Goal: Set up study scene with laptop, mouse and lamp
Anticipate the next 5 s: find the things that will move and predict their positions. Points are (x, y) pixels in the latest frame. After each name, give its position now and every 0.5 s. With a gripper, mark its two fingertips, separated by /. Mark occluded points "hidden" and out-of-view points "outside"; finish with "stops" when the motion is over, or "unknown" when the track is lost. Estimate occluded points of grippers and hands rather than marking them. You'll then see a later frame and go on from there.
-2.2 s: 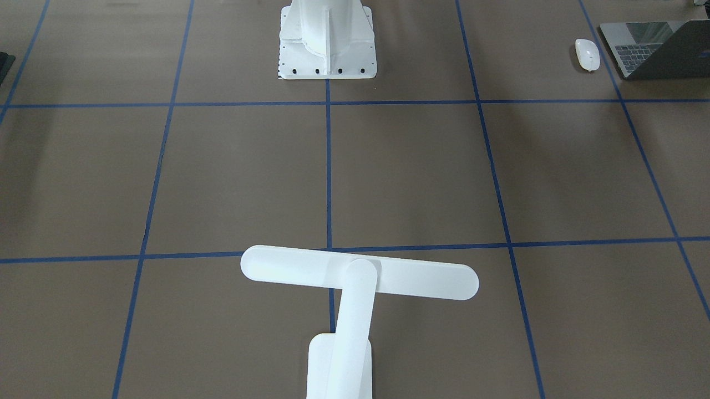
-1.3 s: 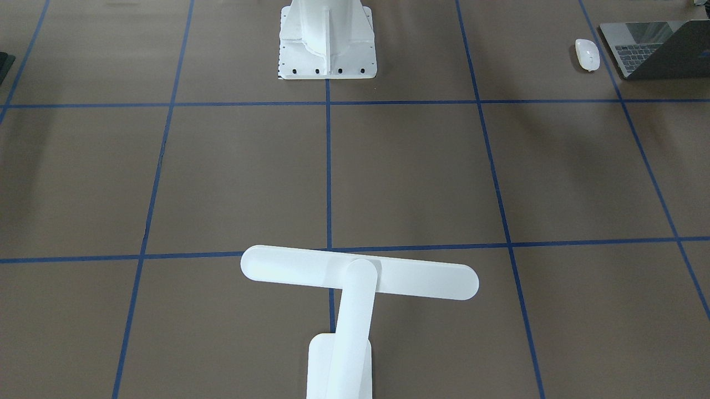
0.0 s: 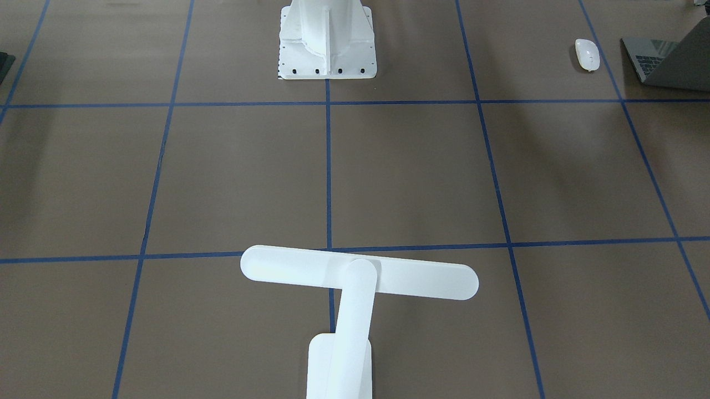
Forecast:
grey laptop: (688, 60) (693, 93) (691, 124) (639, 145) (586, 165) (526, 178) (463, 186) (411, 197) (395, 211) (387, 221) (383, 226)
robot's left gripper: outside outside outside outside (659, 151)/(660, 153) (524, 148)/(524, 151) (449, 151)/(449, 153) (427, 178)/(428, 180) (405, 192)/(405, 194) (397, 212)/(398, 214) (391, 224)/(391, 226)

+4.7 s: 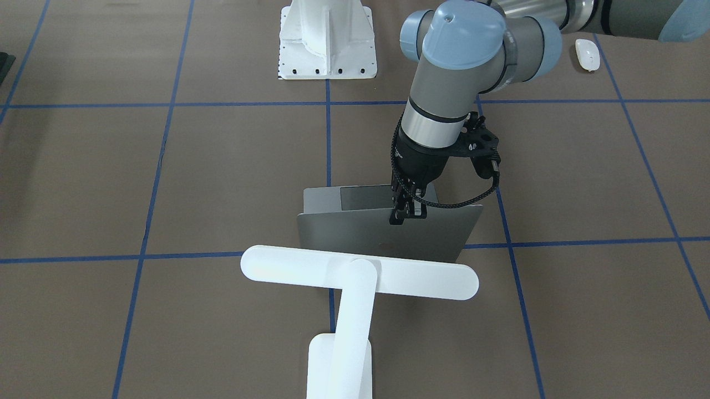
robot's left gripper: (395, 220)/(396, 223) (390, 227)/(390, 229) (388, 233)/(388, 235) (393, 235)/(395, 241) (391, 212)/(399, 251) (399, 173)/(402, 209) (461, 125)/(447, 148) (571, 114)/(542, 124) outside/(677, 115) outside outside

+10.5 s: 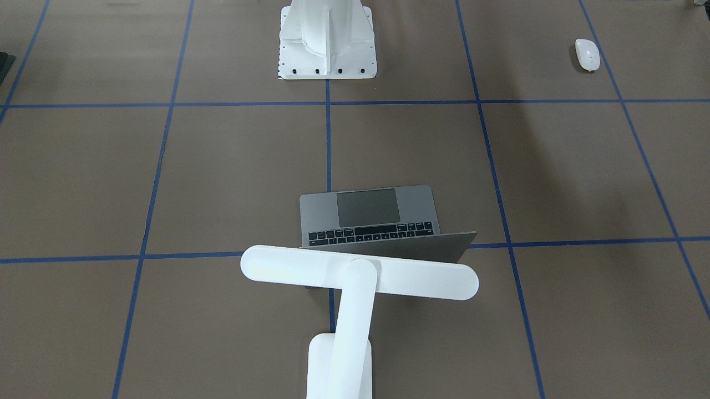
black mouse pad: (3, 65) (4, 65) (4, 65) (4, 72) (3, 79) (3, 117) (2, 169) (8, 205) (19, 229) (73, 218) (131, 205)
robot's right gripper: outside outside outside outside outside outside outside outside outside (87, 210)/(87, 210) (158, 199)/(158, 199)

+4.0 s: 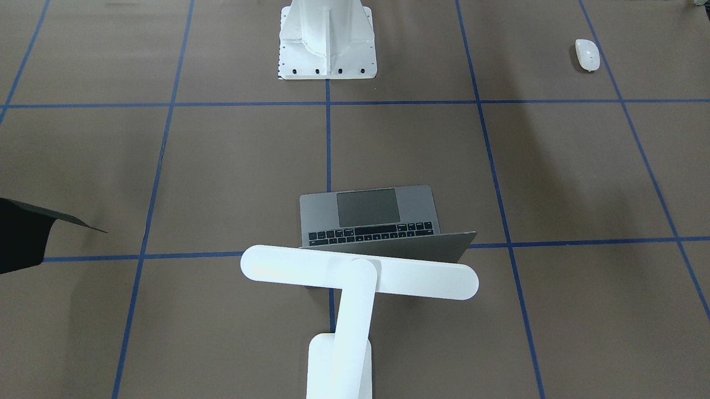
black mouse pad: (20, 231) (78, 217) (135, 204) (184, 196) (214, 199) (232, 204) (237, 211) (241, 218) stops
robot's right gripper: outside (96, 210)/(96, 210) (161, 197)/(161, 197) (184, 162)/(184, 161) (218, 171)/(218, 171) (223, 210)/(223, 210) (236, 235)/(236, 235) (247, 239)/(246, 238) (251, 248)/(245, 225) (239, 251)/(214, 224) (188, 248)/(146, 239)

